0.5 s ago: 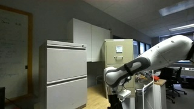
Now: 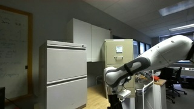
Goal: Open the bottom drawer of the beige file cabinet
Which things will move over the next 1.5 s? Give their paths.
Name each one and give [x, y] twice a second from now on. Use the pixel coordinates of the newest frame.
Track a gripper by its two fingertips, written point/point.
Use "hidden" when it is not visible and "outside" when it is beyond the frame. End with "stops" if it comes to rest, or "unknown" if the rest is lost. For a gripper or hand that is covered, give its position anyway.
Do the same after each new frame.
gripper: outside outside [117, 105]/outside [114, 88]/[108, 92]

